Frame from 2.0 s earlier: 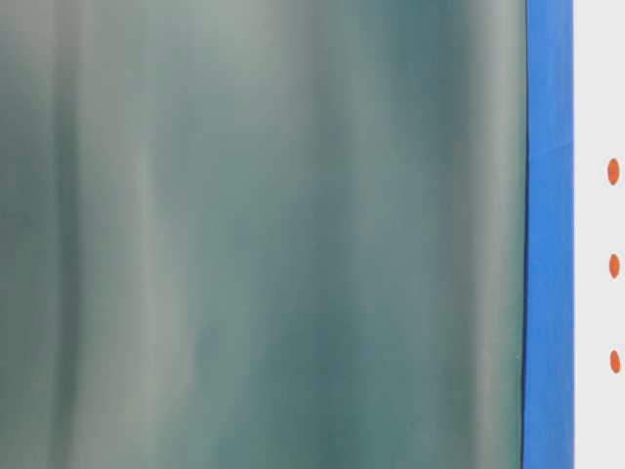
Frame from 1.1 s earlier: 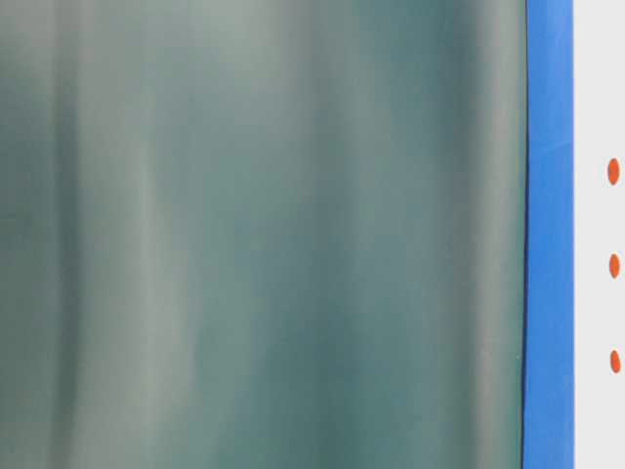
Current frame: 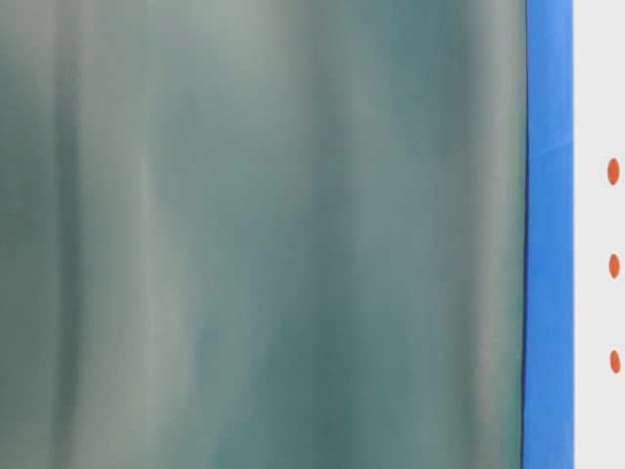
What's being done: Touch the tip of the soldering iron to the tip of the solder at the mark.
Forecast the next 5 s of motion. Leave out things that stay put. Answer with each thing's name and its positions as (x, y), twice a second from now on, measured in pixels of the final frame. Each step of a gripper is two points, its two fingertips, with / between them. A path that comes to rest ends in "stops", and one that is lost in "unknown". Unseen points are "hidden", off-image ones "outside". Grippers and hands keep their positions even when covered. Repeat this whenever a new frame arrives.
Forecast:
red-handled soldering iron: hidden hidden hidden hidden hidden hidden hidden (463, 108) (492, 115) (496, 122) (515, 157)
yellow solder wire: hidden hidden hidden hidden hidden hidden hidden (523, 422) (600, 432) (609, 422) (609, 422)
right gripper: outside outside outside outside outside outside outside (476, 51)/(467, 55) (503, 60)/(493, 63) (508, 67)/(498, 70) (527, 110)/(517, 112)

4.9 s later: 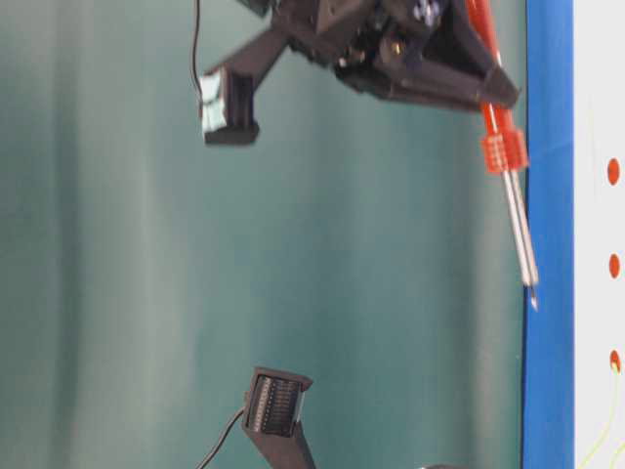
red-handled soldering iron: (504, 147) (552, 195) (571, 199) (572, 198) (572, 197) (572, 197) (572, 197) (562, 196) (518, 189) (475, 128) (475, 110)
yellow solder wire: (609, 422) (609, 422) (610, 422) (610, 422) (610, 422) (610, 422) (593, 423) (537, 428) (517, 434) (518, 432) (516, 389)
right gripper: (516, 98)/(506, 100) (565, 155)/(554, 154) (585, 159)/(574, 158) (586, 158)/(575, 157) (586, 157)/(575, 156) (586, 157)/(575, 156) (586, 157)/(575, 156) (576, 155)/(565, 155) (533, 147)/(523, 148) (492, 72)/(481, 75) (491, 52)/(481, 55)

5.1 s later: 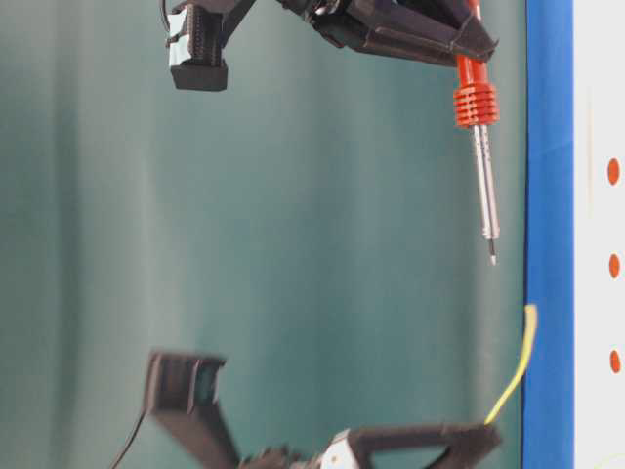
red-handled soldering iron: (477, 108) (480, 105) (484, 102) (530, 107) (560, 111) (565, 112) (570, 114) stops
yellow solder wire: (516, 381) (551, 374) (586, 367) (588, 368) (589, 368) (589, 368) (589, 368) (589, 369) (589, 369) (589, 369) (527, 382)
left gripper: (499, 439)/(494, 429) (546, 415)/(541, 404) (592, 391)/(587, 379) (595, 391)/(590, 379) (596, 392)/(591, 379) (596, 392)/(591, 379) (596, 392)/(591, 379) (596, 392)/(591, 380) (596, 393)/(591, 380) (596, 394)/(591, 381) (525, 415)/(520, 402)
right gripper: (492, 51)/(482, 54) (496, 47)/(486, 50) (499, 43)/(489, 47) (541, 51)/(532, 55) (570, 57)/(560, 60) (576, 59)/(565, 62) (582, 60)/(571, 63) stops

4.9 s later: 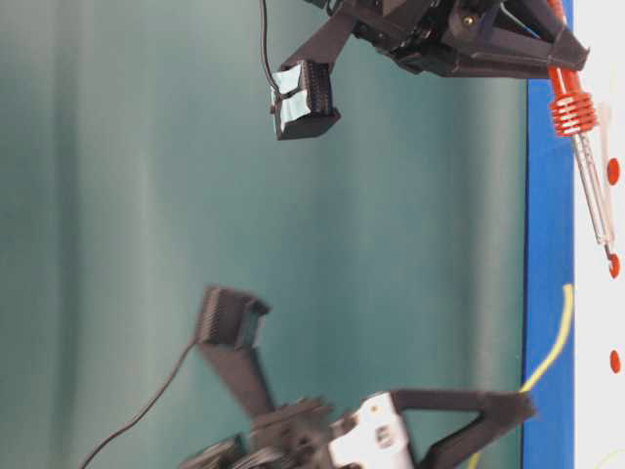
red-handled soldering iron: (573, 114) (572, 115) (477, 92) (467, 80) (458, 69) (464, 63) (486, 60) (558, 54) (577, 61) stops
yellow solder wire: (533, 381) (500, 385) (501, 385) (510, 355) (520, 324) (522, 321) (524, 324) stops
left gripper: (533, 410)/(528, 398) (489, 434)/(484, 421) (489, 434)/(484, 421) (532, 362)/(527, 349) (575, 288)/(570, 275) (584, 279)/(578, 266) (587, 285)/(581, 273) stops
right gripper: (585, 61)/(574, 64) (584, 62)/(573, 64) (493, 27)/(483, 30) outside outside outside outside outside outside outside outside

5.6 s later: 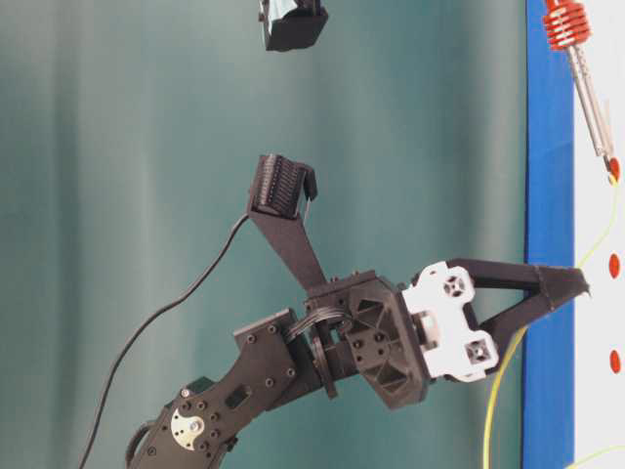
red-handled soldering iron: (577, 64) (577, 64) (577, 64) (527, 63) (467, 61) (406, 59) (422, 56) hidden hidden hidden hidden
yellow solder wire: (525, 326) (525, 328) (525, 330) (496, 342) (462, 356) (428, 369) hidden hidden hidden hidden hidden
left gripper: (588, 287)/(582, 275) (586, 291)/(580, 278) (583, 294)/(578, 282) (539, 329)/(532, 317) (485, 372)/(477, 359) (432, 413)/(423, 401) outside outside outside outside outside

